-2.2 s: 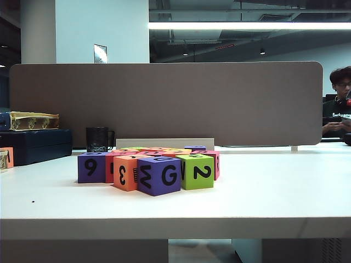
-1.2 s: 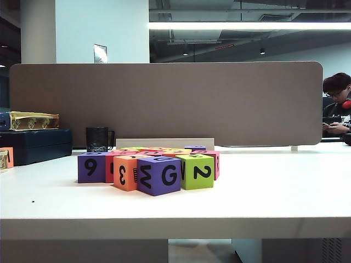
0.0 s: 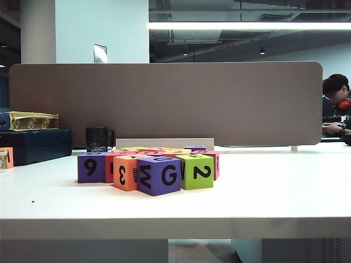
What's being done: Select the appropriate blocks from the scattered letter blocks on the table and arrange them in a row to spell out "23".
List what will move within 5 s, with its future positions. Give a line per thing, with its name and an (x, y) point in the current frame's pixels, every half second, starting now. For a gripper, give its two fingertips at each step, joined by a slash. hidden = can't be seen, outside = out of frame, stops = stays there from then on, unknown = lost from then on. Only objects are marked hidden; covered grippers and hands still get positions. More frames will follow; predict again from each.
robot's left gripper: outside outside outside outside outside outside outside (9, 40)/(9, 40) (104, 81)/(104, 81) (153, 101)/(153, 101) (170, 134)/(170, 134)

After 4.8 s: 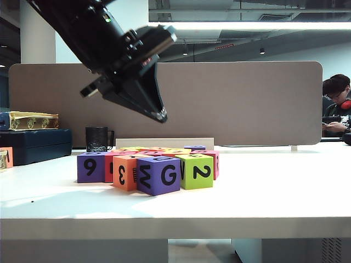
purple block with 9: (93, 167) (93, 167) (90, 167) (81, 166) (51, 165) stops
purple block with G: (159, 175) (159, 175) (154, 175) (137, 171) (95, 166) (87, 164) stops
orange block with 3 and E: (133, 173) (133, 173) (130, 172) (120, 169) (85, 164) (77, 162) stops
red letter block: (121, 167) (121, 167) (118, 167) (108, 165) hidden (72, 159) stops
orange block with 2 and F: (124, 162) (124, 162) (124, 162) hidden (105, 158) (105, 158) (105, 158) (105, 158) (105, 158) (106, 158) (105, 145)
robot's left gripper: (165, 121)/(165, 121) (170, 153)/(170, 153) (178, 169)/(178, 169) (155, 179)/(155, 179) (103, 173)/(103, 173) (113, 128)/(113, 128) (110, 104)/(129, 106) (93, 128)/(113, 130) (97, 143)/(111, 149) (99, 148)/(113, 156) (102, 151)/(111, 155)

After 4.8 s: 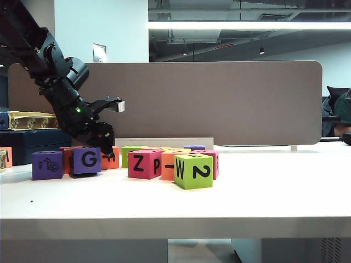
orange block with 2 and F: (106, 158) (102, 119) (119, 122) (120, 164) (137, 168) (137, 169) (130, 172) (131, 174) (133, 177) stops
robot's left gripper: (101, 150)/(112, 156) (99, 118)/(111, 120) (109, 116)/(127, 110) (109, 166)/(132, 164) (126, 163)/(149, 163) (129, 165)/(152, 166) (112, 169)/(147, 173) (115, 180)/(152, 182) (114, 151)/(151, 151) (172, 126)/(198, 127) (184, 150)/(206, 157)

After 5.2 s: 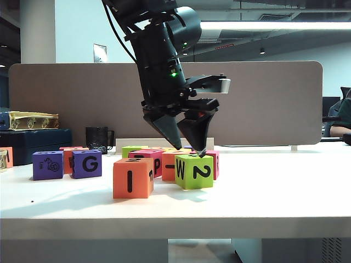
green block with 3 and W: (194, 172) (194, 172) (195, 172) (203, 172) (225, 172) (234, 174) (235, 174) (234, 174) (227, 168) (205, 145) (191, 152)
robot's left gripper: (182, 149)/(203, 157) (177, 150)/(203, 161) (177, 172)/(203, 183) (181, 175)/(204, 182) (216, 179)/(244, 183) (229, 163)/(260, 164) (222, 137)/(266, 136) (219, 169)/(261, 174) (214, 169)/(243, 173) (191, 141)/(222, 140) (178, 157)/(210, 156)

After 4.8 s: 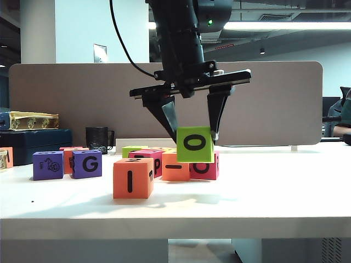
orange block with 2 and F: (133, 178) (133, 178) (132, 179) (133, 179) (133, 179) (133, 179) (136, 179) (146, 179) (151, 179) stops
green block with 3 and W: (195, 145) (183, 164) (174, 179) (176, 179) (176, 179) (176, 179) (177, 179) (180, 179) (186, 178) stops
robot's left gripper: (181, 146)/(213, 145) (172, 171)/(205, 172) (157, 182)/(198, 184) (163, 147)/(202, 148) (106, 123)/(121, 129) (93, 144)/(94, 144) (106, 183)/(107, 184) (117, 185)/(118, 186) (95, 160)/(96, 160) (103, 72)/(105, 73) (15, 32)/(17, 31)

